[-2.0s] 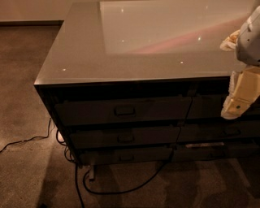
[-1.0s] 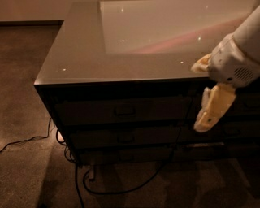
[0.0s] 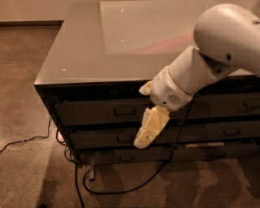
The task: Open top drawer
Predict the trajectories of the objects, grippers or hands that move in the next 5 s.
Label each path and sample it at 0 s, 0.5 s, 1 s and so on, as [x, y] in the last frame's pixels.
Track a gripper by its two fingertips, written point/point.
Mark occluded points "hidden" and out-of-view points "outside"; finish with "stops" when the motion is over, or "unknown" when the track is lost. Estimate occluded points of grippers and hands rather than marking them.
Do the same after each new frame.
robot gripper: [139, 146]/[141, 91] [125, 151]/[132, 96] [120, 150]/[131, 98] [119, 150]/[132, 101] [118, 145]/[132, 102] [115, 138]/[129, 100] [115, 136]/[128, 100] [120, 136]/[131, 101] [123, 133]/[133, 100] [125, 127]/[134, 96] [125, 127]/[133, 97]

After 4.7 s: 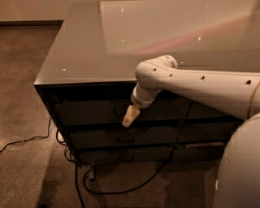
gray drawer with metal handle: [123, 110] [123, 110] [123, 111] [123, 112] [123, 113] [123, 114] [123, 116] stops
green chip bag: hidden hidden hidden [124, 89] [124, 91] [124, 92] [124, 94] stops
robot gripper: [126, 126]/[134, 95] [125, 127]/[133, 98] [125, 129]/[132, 101] [126, 127]/[132, 103] [131, 119]/[132, 106] [133, 115]/[132, 109] [134, 115]/[133, 110] [134, 115]/[133, 110] [133, 115]/[132, 109] [129, 123]/[131, 107] [124, 132]/[130, 106]

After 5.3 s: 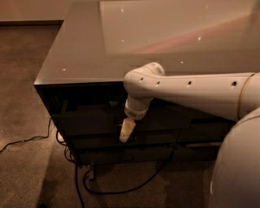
gray drawer with metal handle: [123, 117] [124, 118] [124, 120] [124, 122] stops
green chip bag: [125, 95] [125, 96] [125, 99] [125, 102] stops
robot gripper: [123, 141]/[130, 109] [125, 143]/[131, 114] [130, 137]/[132, 118] [131, 141]/[132, 122] [132, 145]/[133, 126] [132, 145]/[133, 126] [132, 145]/[133, 126] [131, 145]/[134, 123] [128, 150]/[134, 117] [130, 146]/[138, 112] [133, 146]/[143, 112]

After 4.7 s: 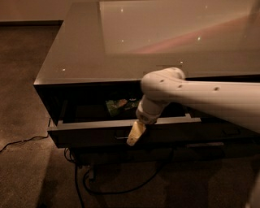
gray drawer with metal handle: [124, 124] [124, 124] [124, 124] [124, 124] [124, 124] [124, 124] [125, 126] [125, 131] [125, 135] [126, 138] [126, 140]
green chip bag: [125, 104] [125, 104] [125, 104] [125, 104] [125, 104] [125, 104] [125, 106] [126, 112] [126, 117] [127, 120] [127, 122]
robot gripper: [130, 144]/[140, 111] [135, 147]/[145, 113] [140, 149]/[150, 115] [141, 149]/[152, 114] [140, 147]/[151, 112] [144, 152]/[154, 116] [148, 152]/[156, 123] [154, 151]/[157, 133] [157, 156]/[159, 138] [158, 161]/[160, 142] [159, 164]/[161, 145]

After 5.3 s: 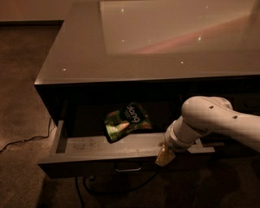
robot gripper: [159, 164]/[161, 145] [158, 165]/[162, 142] [158, 169]/[167, 134] [155, 166]/[164, 123] [154, 155]/[162, 110] [151, 139]/[155, 112] [149, 127]/[149, 121] [147, 130]/[147, 126] [148, 134]/[147, 131] [152, 141]/[151, 138] [158, 148]/[157, 145]

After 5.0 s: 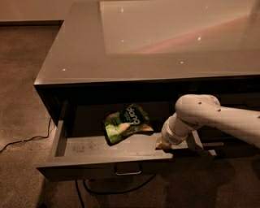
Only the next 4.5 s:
gray drawer with metal handle: [126, 142] [126, 144] [126, 145] [126, 149] [127, 154] [127, 157] stops
green chip bag: [127, 124] [128, 126] [128, 128] [128, 134] [128, 139] [128, 142] stops
robot gripper: [158, 148]/[157, 145] [162, 151]/[161, 148] [165, 154]/[163, 150] [168, 159]/[167, 155] [172, 164]/[170, 160] [175, 168]/[173, 164] stops

